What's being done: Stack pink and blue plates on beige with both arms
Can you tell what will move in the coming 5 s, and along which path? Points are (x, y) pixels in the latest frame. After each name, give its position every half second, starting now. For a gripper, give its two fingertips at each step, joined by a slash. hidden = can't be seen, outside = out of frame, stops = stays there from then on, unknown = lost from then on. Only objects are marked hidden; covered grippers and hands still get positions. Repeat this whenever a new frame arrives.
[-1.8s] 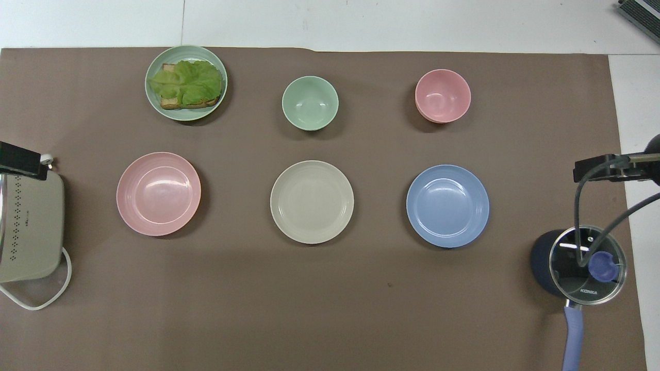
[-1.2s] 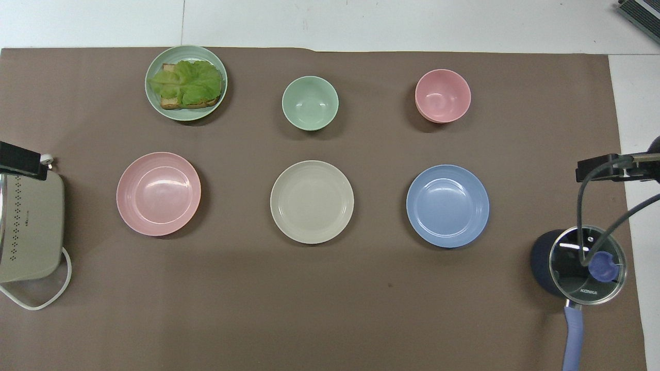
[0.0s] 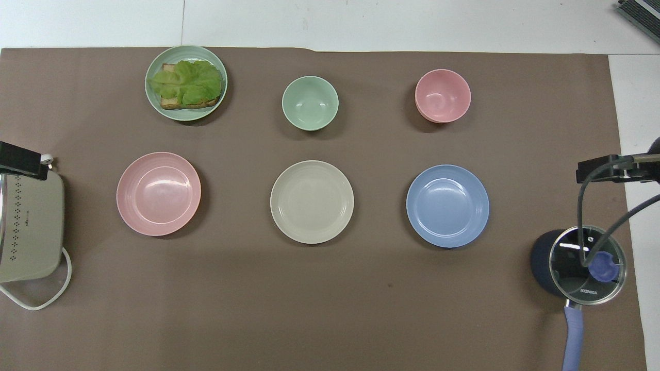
pink plate: (158, 194) (158, 194) (158, 194) (158, 194) (158, 194) (158, 194) (158, 194) (163, 192) (166, 188) (228, 189) (281, 192)
robot's left gripper: (38, 172)/outside (39, 172)/outside (42, 177)/outside (44, 178)/outside (95, 179)/(47, 182) (127, 191)/(88, 196) (138, 198)/(108, 207) (124, 204)/(122, 204) (107, 200)/(105, 201) (182, 198)/(180, 198) (242, 201)/(240, 201)

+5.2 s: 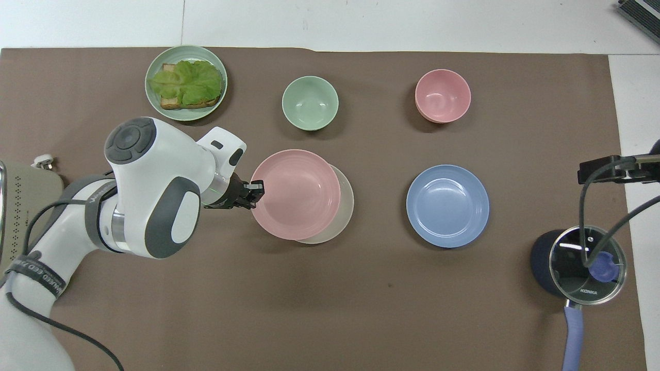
pink plate: (295, 194) (308, 197) stops
blue plate: (448, 206) (448, 206) (448, 206) (448, 206) (448, 206) (448, 206) (448, 206) (447, 206) (446, 200) (434, 189) (374, 185)
robot's left gripper: (252, 201)/(250, 202) (267, 202)/(265, 202) (277, 198)/(256, 203) (240, 181)/(202, 191) (120, 160)/(72, 165) (69, 158)/(13, 156) (58, 162)/outside stops
robot's right gripper: (644, 176)/(584, 177) (644, 176)/(584, 177) (643, 176)/(583, 177) (636, 178)/(577, 178) (567, 188)/(520, 188) (531, 196)/(491, 197) (512, 195)/(477, 194) (492, 200)/(473, 198) (485, 196)/(481, 195) (480, 190)/(479, 189) (425, 187)/(423, 187)

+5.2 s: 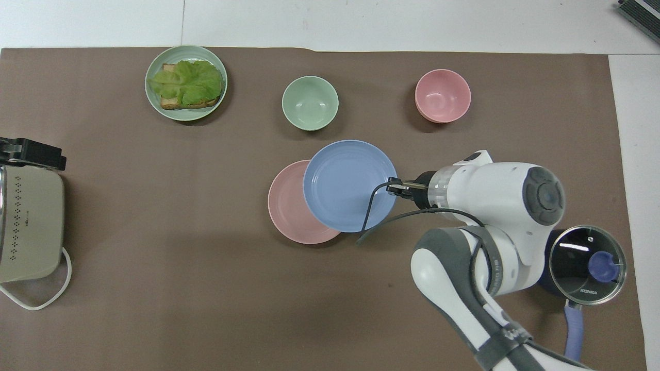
blue plate: (350, 185) (317, 197) (311, 201) stops
robot's right gripper: (397, 190)/(395, 190) (361, 199)/(359, 199) (353, 205)/(351, 205) (355, 205)/(350, 203) (370, 198)/(340, 191) (456, 188)/(418, 178) (573, 189)/(526, 179) (647, 186)/(586, 175) (628, 171)/(567, 164) (628, 171)/(567, 165) (628, 175)/(567, 171)

